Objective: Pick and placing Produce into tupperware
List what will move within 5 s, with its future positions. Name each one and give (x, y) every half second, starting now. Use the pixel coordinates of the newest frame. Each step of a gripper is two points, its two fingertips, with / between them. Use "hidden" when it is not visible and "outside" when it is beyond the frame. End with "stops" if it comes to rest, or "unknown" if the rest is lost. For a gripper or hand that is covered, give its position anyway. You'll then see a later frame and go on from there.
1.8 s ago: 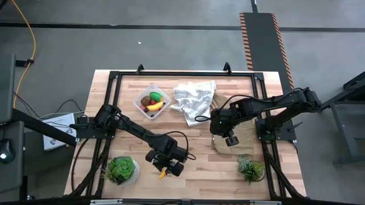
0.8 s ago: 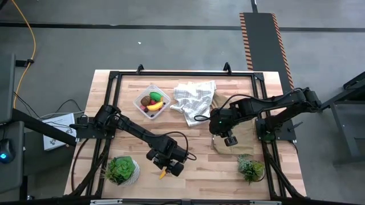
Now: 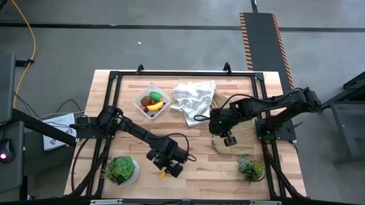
small yellow toy banana: (163, 173) (163, 173) (161, 173) (161, 173) (160, 174) (161, 175) (170, 164) (185, 137) hidden (167, 74) (146, 78)
robot's left gripper: (161, 170)/(166, 173) (162, 171)/(166, 174) (159, 169)/(163, 173) (160, 170)/(164, 173) (161, 171)/(162, 172) (162, 173)/(162, 173) (170, 167)/(171, 168) (185, 137)/(186, 137) (202, 99)/(202, 99) (168, 74)/(169, 74) (142, 77)/(142, 77)
robot's right gripper: (216, 136)/(214, 132) (216, 136)/(214, 132) (215, 136)/(214, 132) (214, 134)/(213, 130) (214, 133)/(213, 129) (214, 133)/(213, 129) (208, 128)/(207, 124) (212, 106)/(211, 101) (237, 84)/(237, 80) (233, 90)/(233, 88) (227, 91)/(228, 88)

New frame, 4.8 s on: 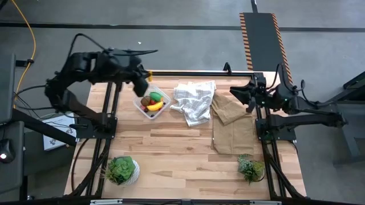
small yellow toy banana: (150, 76) (140, 81) (137, 87) (141, 91) hidden hidden hidden hidden (155, 113) stops
robot's left gripper: (150, 74)/(151, 75) (133, 79)/(134, 80) (135, 85)/(136, 86) (143, 89)/(143, 90) (149, 96)/(149, 96) (154, 101)/(154, 102) (154, 104)/(154, 104) (153, 105)/(155, 106) (156, 102)/(158, 104) (140, 93)/(140, 93) (117, 97)/(117, 97)
robot's right gripper: (229, 90)/(229, 88) (224, 91)/(225, 89) (215, 94)/(217, 93) (210, 99)/(211, 98) (210, 100)/(211, 99) (210, 101)/(212, 99) (210, 101)/(212, 100) (210, 101)/(212, 100) (212, 100)/(213, 98) (228, 96)/(227, 95) (232, 105)/(232, 105)

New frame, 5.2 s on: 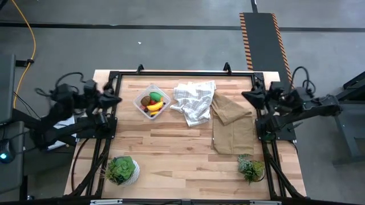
robot's left gripper: (122, 99)/(122, 99) (134, 109)/(134, 109) (135, 120)/(135, 120) (132, 120)/(132, 120) (132, 121)/(132, 121) (139, 128)/(139, 128) (141, 132)/(141, 132) stops
robot's right gripper: (239, 95)/(239, 95) (233, 104)/(233, 104) (233, 104)/(233, 104) (232, 104)/(232, 104) (231, 105)/(231, 105) (232, 105)/(232, 105) (232, 106)/(232, 106) (248, 101)/(248, 101) (266, 95)/(266, 95) (260, 104)/(260, 104) (249, 104)/(249, 104)

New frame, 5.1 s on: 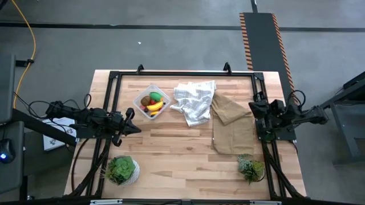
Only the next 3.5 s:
robot's right gripper: (248, 104)/(248, 104) (238, 107)/(238, 107) (230, 113)/(230, 113) stops

